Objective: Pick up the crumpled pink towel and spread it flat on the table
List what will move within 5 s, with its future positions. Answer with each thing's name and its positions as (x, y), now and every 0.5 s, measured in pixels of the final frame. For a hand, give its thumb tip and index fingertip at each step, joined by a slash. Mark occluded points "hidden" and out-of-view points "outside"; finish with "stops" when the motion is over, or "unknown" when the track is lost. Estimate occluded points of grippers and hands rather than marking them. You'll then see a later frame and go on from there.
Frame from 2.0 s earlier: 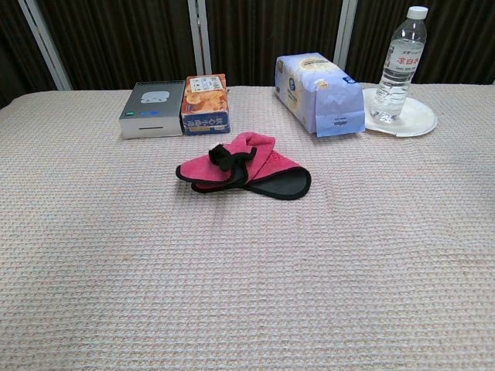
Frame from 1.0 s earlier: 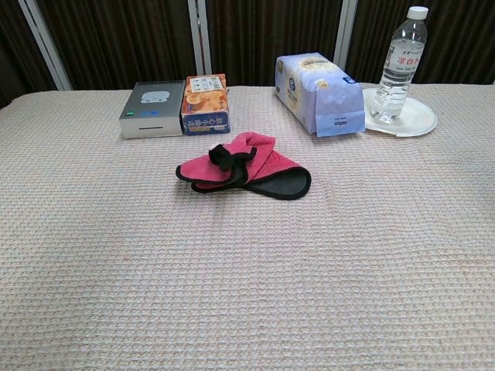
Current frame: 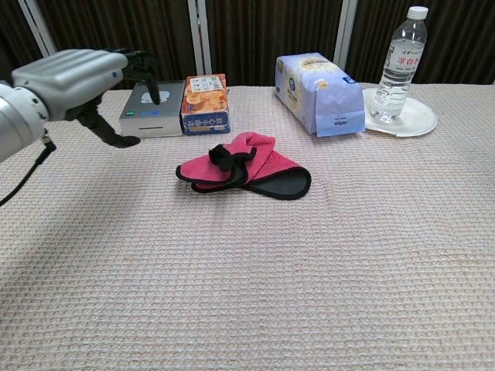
pink towel with black trim: (246, 167) (246, 167) (246, 167) (246, 167) (246, 167) (246, 166) (247, 162) (255, 135) (313, 108) (364, 83) (339, 78)
left robot hand: (139, 141)/(157, 103) (192, 161)/(207, 131) (217, 162)/(227, 135) (228, 164)/(240, 140) (228, 161)/(237, 144) (221, 156)/(228, 145) (227, 139)/(232, 128) (294, 43)/(300, 32) outside outside outside
right robot hand: outside outside outside outside outside outside outside outside outside (477, 134)/(484, 62) (447, 136)/(446, 83)

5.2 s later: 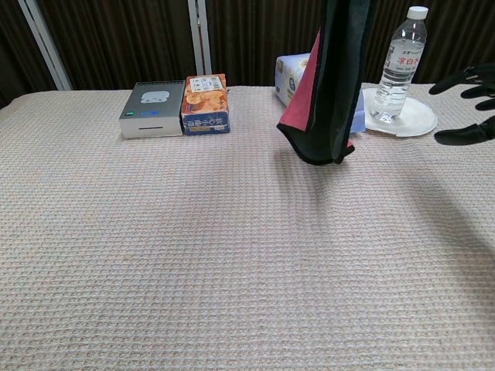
pink towel with black trim: (329, 76) (321, 75) (335, 74) (356, 77) (372, 79) (367, 80) (362, 80) (362, 80) (361, 77) (344, 70) (310, 68)
right robot hand: (435, 137)/(430, 92) (423, 142)/(420, 101) (402, 140)/(401, 96) (390, 143)/(394, 103) (387, 146)/(395, 112) (401, 144)/(407, 121) (410, 145)/(418, 135) (408, 145)/(418, 138) (425, 120)/(435, 113) (441, 86)/(451, 79) (426, 72)/(437, 65)

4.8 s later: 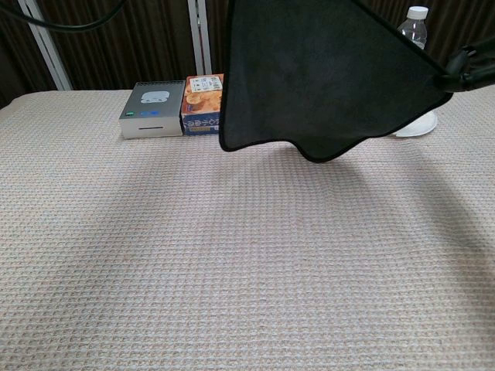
pink towel with black trim: (317, 68) (299, 68) (291, 63) (295, 62) (296, 78) (297, 107) (299, 148) (295, 179) (295, 207) (297, 224) (298, 238)
left robot hand: outside outside outside outside outside (174, 30)/(177, 23) (164, 85)/(166, 75) (157, 133)/(157, 122) (159, 187)/(158, 178) (162, 229)/(161, 221) (166, 257)/(166, 249)
right robot hand: (435, 82)/(445, 75) (412, 56)/(424, 49) (404, 27)/(415, 20) (411, 5)/(421, 0) (417, 23)/(428, 15) (425, 63)/(437, 56) (431, 124)/(442, 117) (433, 179)/(444, 170) (433, 228)/(445, 221) (431, 269)/(445, 263) (428, 299)/(443, 293)

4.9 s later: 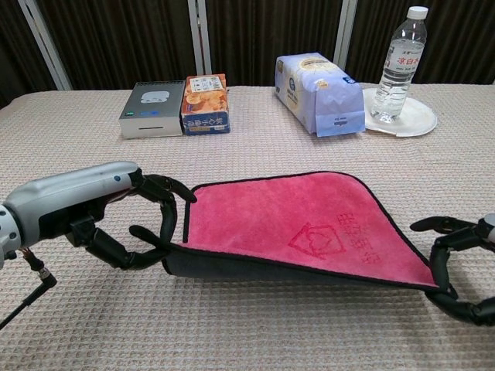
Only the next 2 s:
pink towel with black trim: (298, 234) (300, 253) (299, 270) stops
left robot hand: (166, 251)/(164, 244) (168, 281)/(176, 267) (158, 301)/(188, 243) outside outside
right robot hand: (427, 293)/(442, 288) (432, 322)/(443, 315) (440, 340)/(408, 254) outside outside

